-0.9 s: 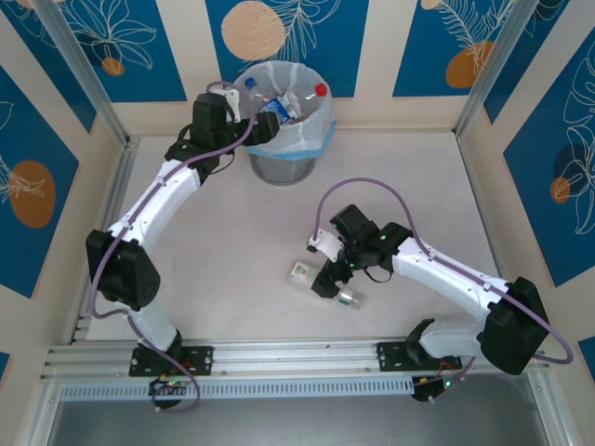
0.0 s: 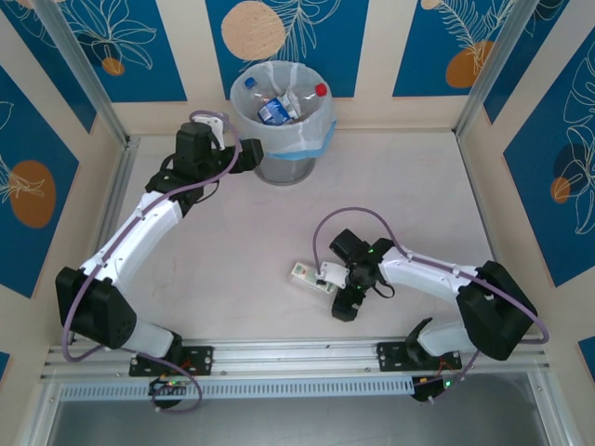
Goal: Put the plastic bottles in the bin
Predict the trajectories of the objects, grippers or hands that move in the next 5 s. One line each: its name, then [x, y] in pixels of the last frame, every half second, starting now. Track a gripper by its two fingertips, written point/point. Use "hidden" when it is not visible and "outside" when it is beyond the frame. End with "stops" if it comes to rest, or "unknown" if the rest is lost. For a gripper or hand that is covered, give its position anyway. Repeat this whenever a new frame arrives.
clear bottle with white and green label: [322, 285] [320, 288] [318, 287] [315, 282] [309, 262] [312, 229] [313, 163] [304, 108] [291, 68] [276, 62] [270, 69]
robot's left gripper: [226, 150]/[257, 146] [222, 153]/[253, 149] [217, 155]/[249, 151] [216, 157]/[248, 152] [203, 159]/[237, 152] [200, 164]/[233, 156] [190, 164]/[225, 157] [182, 173]/[217, 165] [179, 176]/[214, 167] [175, 181]/[210, 172] [173, 182]/[209, 173]
robot's right gripper: [339, 312]/[347, 284] [340, 309]/[344, 290] [340, 305]/[342, 292] [337, 300]/[339, 287] [327, 282]/[330, 269] [323, 256]/[327, 243] [324, 189]/[330, 175] [317, 137]/[324, 123] [298, 89]/[307, 76] [285, 83]/[294, 72] [278, 96]/[287, 86]

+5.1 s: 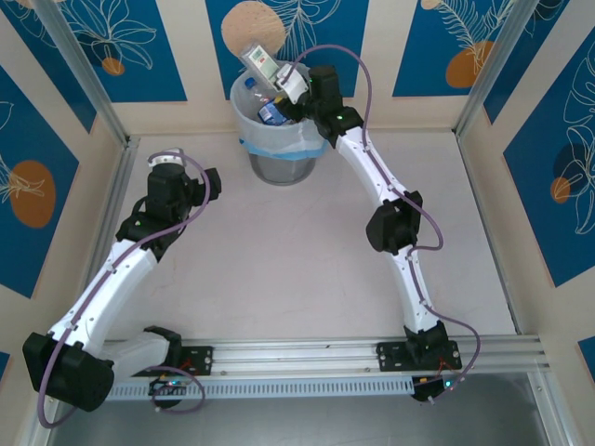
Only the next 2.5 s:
clear bottle with white and green label: [269, 72] [277, 79] stops
robot's left gripper: [173, 183]/[208, 174] [172, 184]/[208, 174] [171, 184]/[206, 175] [152, 197]/[188, 187] [153, 222]/[186, 216] [176, 215]/[207, 216]
robot's right gripper: [277, 99]/[289, 86] [272, 100]/[288, 81] [276, 74]/[299, 55] [311, 127]/[343, 108] [394, 197]/[427, 199] [386, 208]/[415, 208]

